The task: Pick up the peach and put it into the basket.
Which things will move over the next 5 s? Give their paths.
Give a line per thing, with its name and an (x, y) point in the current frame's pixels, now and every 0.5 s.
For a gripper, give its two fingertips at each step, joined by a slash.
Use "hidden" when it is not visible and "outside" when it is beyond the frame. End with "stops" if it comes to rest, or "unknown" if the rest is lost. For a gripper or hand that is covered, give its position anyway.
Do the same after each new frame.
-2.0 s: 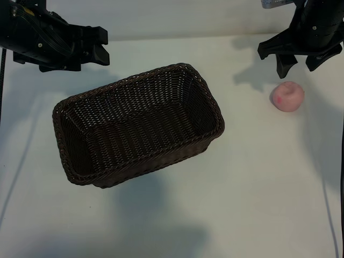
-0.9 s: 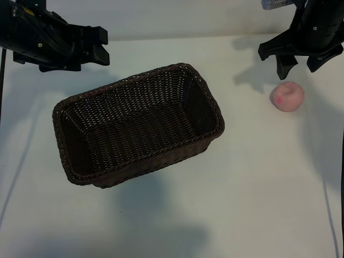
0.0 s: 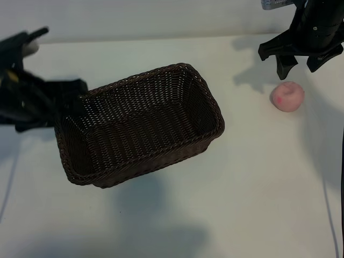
dark brown wicker basket: (139, 125) (139, 125) (139, 125) (139, 125) (143, 123) (162, 117) (161, 104) (151, 96) (166, 97) (173, 104) (174, 104)
robot's left gripper: (58, 119)/(83, 110) (46, 140)/(71, 128) (60, 155)/(83, 144) (71, 156)/(89, 148) (80, 150)/(84, 148) (100, 144)/(104, 142) (96, 121)/(100, 119) (89, 102)/(93, 101) (108, 101)/(112, 100) (116, 111)/(120, 110) (109, 113)/(128, 108)

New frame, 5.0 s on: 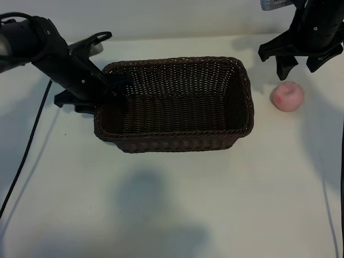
pink peach: (288, 97) (288, 97) (288, 97) (288, 97) (288, 97) (292, 93) (302, 77) (299, 64) (250, 67) (195, 93) (183, 119)
robot's left gripper: (109, 113)/(128, 108) (70, 82)/(97, 77) (61, 70)/(89, 66) (60, 70)/(89, 66) (62, 74)/(90, 69) stops
robot's right gripper: (282, 77)/(308, 70) (281, 77)/(307, 71) (275, 78)/(301, 73) (276, 68)/(302, 63) (272, 89)/(296, 83) (287, 94)/(295, 92) (299, 87)/(300, 87) (319, 48)/(321, 47) (246, 62)/(248, 61) (183, 79)/(185, 78) (181, 117)/(183, 117)

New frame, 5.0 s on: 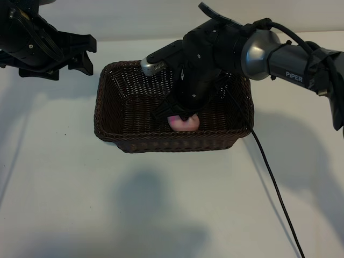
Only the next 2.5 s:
robot's right gripper: (181, 117)/(183, 117) (175, 116)/(194, 105) (180, 92)/(203, 79) (250, 61)/(274, 53) (267, 56)/(291, 49) (269, 56)/(293, 49)

